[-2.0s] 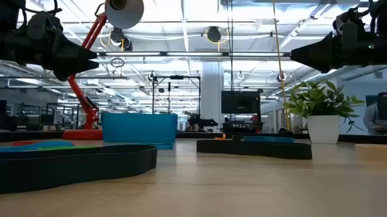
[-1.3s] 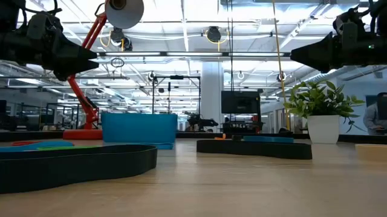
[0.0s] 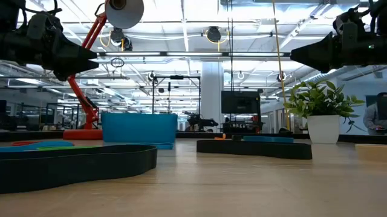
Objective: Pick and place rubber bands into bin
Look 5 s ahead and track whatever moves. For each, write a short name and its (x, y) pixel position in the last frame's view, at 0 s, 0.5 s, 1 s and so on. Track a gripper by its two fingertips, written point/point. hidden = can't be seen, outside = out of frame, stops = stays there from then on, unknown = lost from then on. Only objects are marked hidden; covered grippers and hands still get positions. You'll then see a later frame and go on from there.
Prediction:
red rubber band: (27, 143) (27, 143) (27, 143) (27, 143) (27, 143) (27, 143) (27, 143) (27, 143) (25, 143) (25, 143) (47, 128)
robot's left gripper: (99, 65)/(97, 56) (99, 65)/(97, 56) (99, 65)/(97, 56) (99, 65)/(97, 56) (99, 65)/(97, 56) (100, 58)/(97, 47) (82, 96)/(80, 88) (46, 134)/(44, 134) (38, 146)/(34, 149) (36, 148)/(35, 148) (60, 125)/(60, 125)

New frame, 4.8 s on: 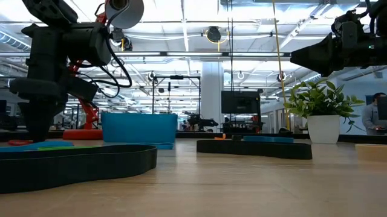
red rubber band: (24, 143) (82, 105) (139, 67) hidden hidden hidden hidden hidden hidden hidden hidden
robot's left gripper: (38, 145)/(38, 145) (130, 76)/(130, 76) (171, 35)/(171, 35) (153, 79)/(153, 79) (149, 117)/(149, 117) (144, 125)/(144, 125) (143, 124)/(144, 124) (144, 120)/(147, 120) (168, 72)/(168, 65) (162, 78)/(157, 73) (154, 131)/(153, 131)

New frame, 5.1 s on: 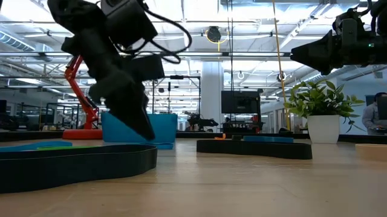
blue rubber band: (149, 146) (149, 146) (149, 146) (148, 145) (143, 141) (144, 91) (156, 40) (148, 69) (137, 101) hidden hidden
robot's left gripper: (152, 139)/(150, 139) (149, 148)/(148, 150) (148, 149)/(147, 151) (148, 150)/(146, 151) (147, 151)/(147, 151) (154, 59)/(154, 59) (160, 41)/(160, 41) (150, 69)/(150, 69) (142, 103)/(142, 103) (138, 120)/(138, 120) (138, 120)/(138, 120)

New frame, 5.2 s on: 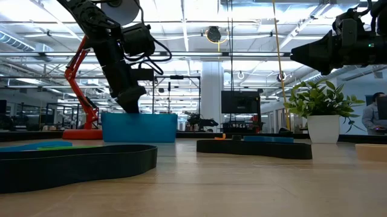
robot's left gripper: (138, 120)/(138, 120) (138, 119)/(139, 120) (138, 119)/(139, 120) (142, 94)/(142, 92) (89, 90)/(84, 86) (73, 105)/(67, 104) (75, 111)/(70, 110) (77, 112)/(64, 110) (73, 117)/(59, 113) (71, 130)/(63, 128) (67, 148)/(59, 148)

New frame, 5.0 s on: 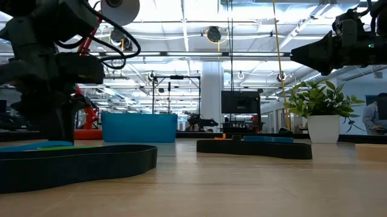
blue rubber band: (36, 146) (40, 146) (41, 146) (46, 144) (83, 118) (151, 53) (153, 62) (153, 81) (150, 99) hidden hidden
robot's left gripper: (67, 148)/(59, 148) (63, 156)/(60, 156) (62, 156)/(61, 156) (62, 156)/(61, 156) (104, 105)/(104, 105) (164, 29)/(164, 29) (169, 37)/(169, 37) (151, 73)/(151, 73) (149, 103)/(150, 104) (145, 121)/(146, 122) (145, 121)/(147, 122)

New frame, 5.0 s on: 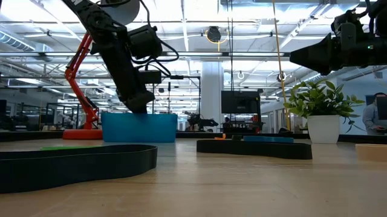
robot's left gripper: (145, 121)/(147, 122) (147, 116)/(148, 117) (151, 89)/(150, 87) (105, 80)/(101, 77) (91, 75)/(86, 72) (85, 95)/(80, 93) (78, 131)/(74, 131) (75, 148)/(72, 149) (77, 149)/(74, 150) stops

